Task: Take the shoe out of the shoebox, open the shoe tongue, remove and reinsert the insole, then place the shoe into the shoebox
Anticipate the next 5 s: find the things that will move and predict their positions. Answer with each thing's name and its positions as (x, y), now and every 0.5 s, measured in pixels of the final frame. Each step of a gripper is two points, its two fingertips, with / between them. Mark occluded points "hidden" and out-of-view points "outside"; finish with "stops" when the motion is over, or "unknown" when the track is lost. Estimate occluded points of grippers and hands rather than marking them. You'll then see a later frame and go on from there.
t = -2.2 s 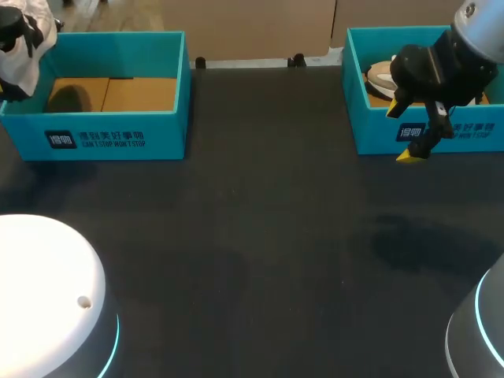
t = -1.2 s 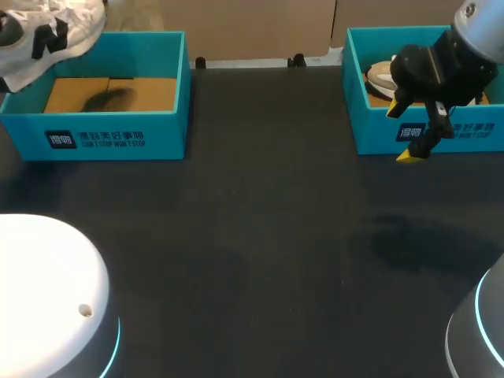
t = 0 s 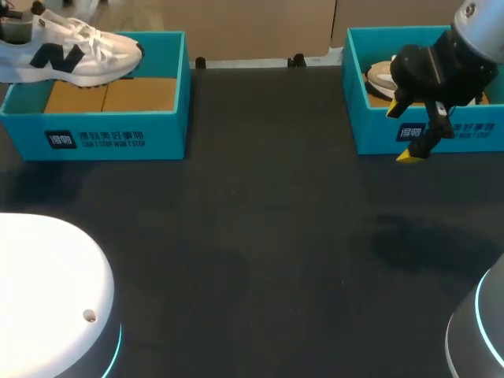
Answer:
white sneaker with black logo: (64, 54) (69, 56) (78, 63) (89, 76) (99, 89) (103, 102) (104, 110) stops
robot's left gripper: outside outside (12, 61)/(3, 60) (29, 73)/(21, 71) (40, 89)/(33, 87) (44, 104)/(37, 102) (47, 115)/(40, 114) (48, 122)/(41, 121) (60, 124)/(35, 118) (65, 112)/(29, 106) (61, 87)/(23, 83)

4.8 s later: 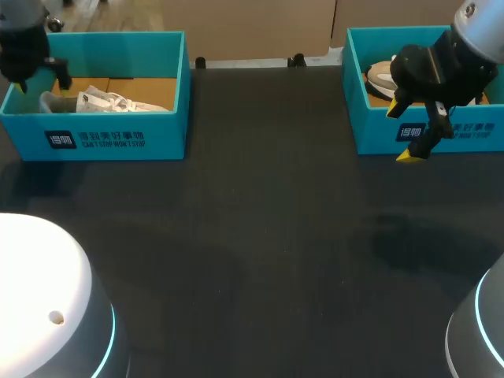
robot's left gripper: (63, 96)/(26, 91) (54, 71)/(17, 69) (50, 44)/(16, 43) (57, 18)/(24, 15) stops
robot's right gripper: (402, 160)/(392, 120) (402, 160)/(392, 120) (407, 160)/(401, 121) (407, 122)/(410, 88) (417, 79)/(430, 54) (434, 72)/(458, 57) (433, 66)/(460, 53) (428, 57)/(456, 45) (439, 48)/(473, 43) (454, 46)/(491, 48) (454, 46)/(492, 50)

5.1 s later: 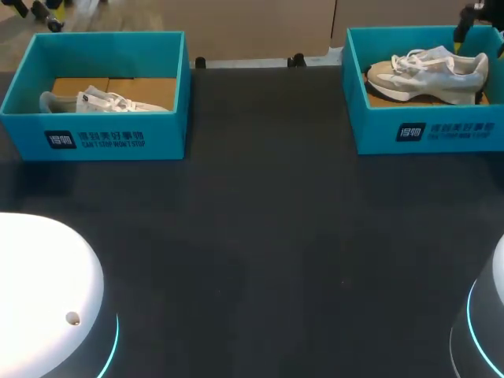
beige and white sneaker: (430, 77) (430, 77) (430, 77) (430, 77) (430, 77) (430, 77) (430, 77) (431, 77) (429, 74) (427, 61) (426, 46)
robot's right gripper: (458, 51)/(496, 56) (459, 52)/(496, 59) (473, 53)/(490, 55) (475, 63)/(491, 64) (477, 68)/(494, 69) (477, 74)/(494, 75) (474, 83)/(490, 84) (481, 86)/(488, 87) (482, 82)/(489, 82) (481, 70)/(488, 70) (484, 54)/(491, 55)

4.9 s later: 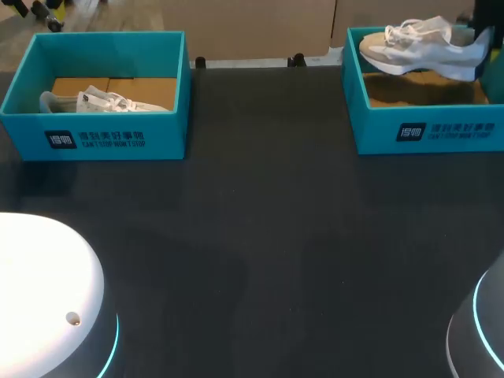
beige and white sneaker: (426, 50) (427, 33) (433, 20) (425, 17) (410, 33) (389, 54) (378, 65) (368, 72) (359, 80) (335, 112) (307, 144)
robot's right gripper: (483, 58)/(490, 59) (489, 37)/(497, 37) (498, 18)/outside (493, 14)/(501, 13) (477, 31)/(485, 29) (462, 57)/(470, 57) (443, 69)/(451, 68) (444, 70)/(453, 70) (436, 78)/(444, 77) (414, 102)/(423, 102) (392, 139)/(401, 138)

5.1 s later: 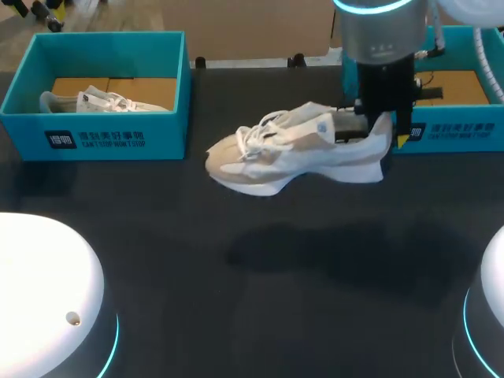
beige and white sneaker: (301, 150) (293, 164) (285, 178) (283, 174) (285, 202) (292, 228) (292, 236) stops
robot's right gripper: (387, 146)/(397, 145) (374, 174)/(384, 174) (374, 177)/(384, 176) (372, 176)/(382, 176) (367, 196)/(376, 196) (369, 215)/(377, 214) (364, 226)/(372, 225) (364, 235)/(371, 235) (355, 236)/(374, 236) (339, 225)/(382, 219) (333, 211)/(370, 190)

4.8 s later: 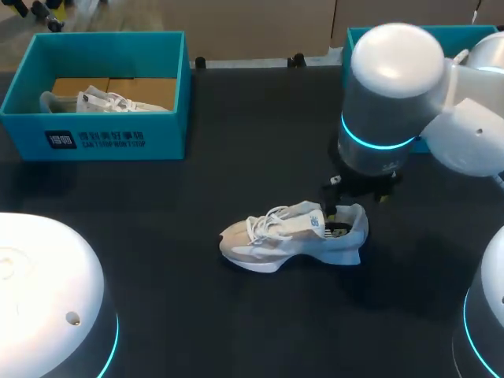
robot's right gripper: (334, 216)/(375, 201) (334, 210)/(371, 188) (333, 209)/(369, 186) (347, 208)/(368, 173) (376, 216)/(375, 175) (400, 221)/(394, 182) (413, 229)/(407, 191) (413, 242)/(407, 204) (409, 244)/(403, 207) stops

